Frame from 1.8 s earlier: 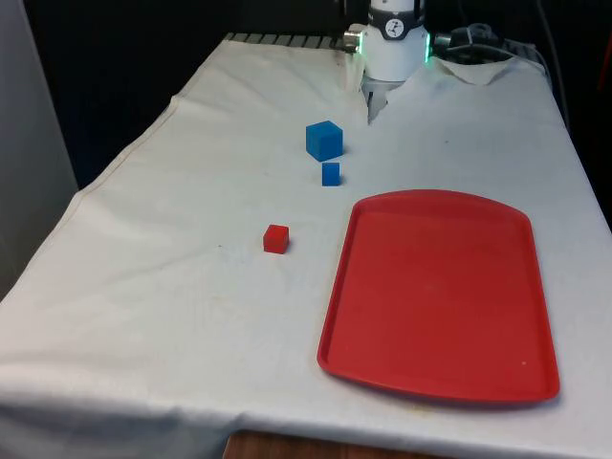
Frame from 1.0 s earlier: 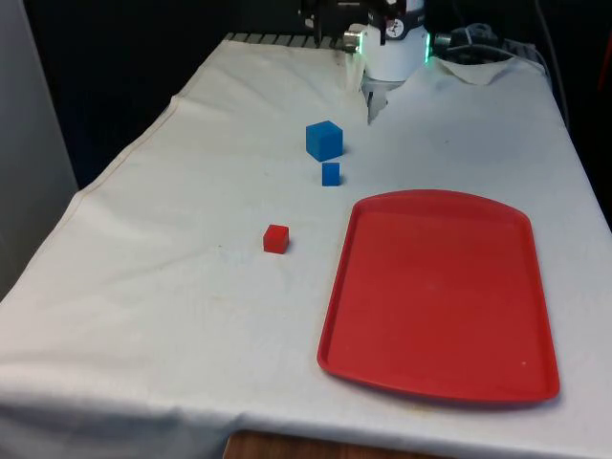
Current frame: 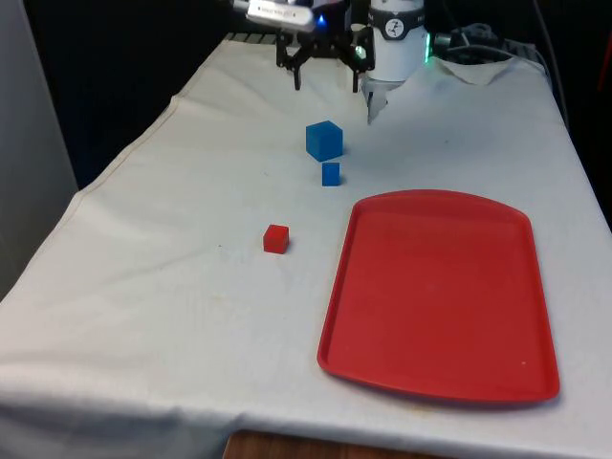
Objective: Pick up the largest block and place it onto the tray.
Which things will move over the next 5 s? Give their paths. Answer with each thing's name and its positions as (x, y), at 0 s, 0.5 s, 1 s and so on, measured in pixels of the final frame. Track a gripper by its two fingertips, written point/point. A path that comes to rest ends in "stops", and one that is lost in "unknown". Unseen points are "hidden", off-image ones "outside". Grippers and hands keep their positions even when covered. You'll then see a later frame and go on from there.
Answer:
large blue cube: (324, 141) (324, 141) (324, 141) (324, 141) (324, 141) (324, 141) (324, 137) (324, 127) (324, 117) (325, 112) (330, 112)
black two-finger gripper: (297, 89)/(355, 92) (300, 105)/(356, 108) (299, 120)/(354, 123) (299, 127)/(352, 130) (298, 135)/(350, 138) (301, 143)/(346, 144) (306, 141)/(340, 140) (305, 131)/(340, 130) (305, 121)/(340, 121) (306, 115)/(342, 115) (310, 116)/(348, 115)

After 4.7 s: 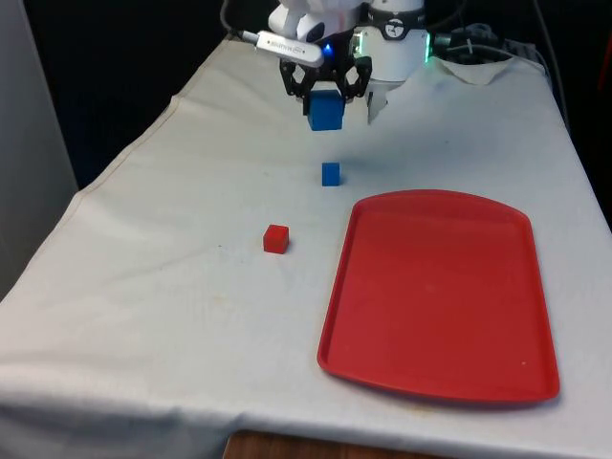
large blue cube: (325, 110) (333, 113) (344, 120) (359, 135) (377, 156) (399, 185) (425, 217) (442, 246) (443, 259) (441, 269) (441, 269)
black two-finger gripper: (306, 114)/(343, 114) (312, 118)/(351, 117) (323, 126)/(364, 123) (336, 141)/(379, 138) (352, 161)/(397, 159) (374, 190)/(421, 188) (397, 223)/(447, 221) (413, 250)/(464, 247) (411, 255)/(469, 252) (405, 247)/(475, 244) (405, 223)/(479, 220)

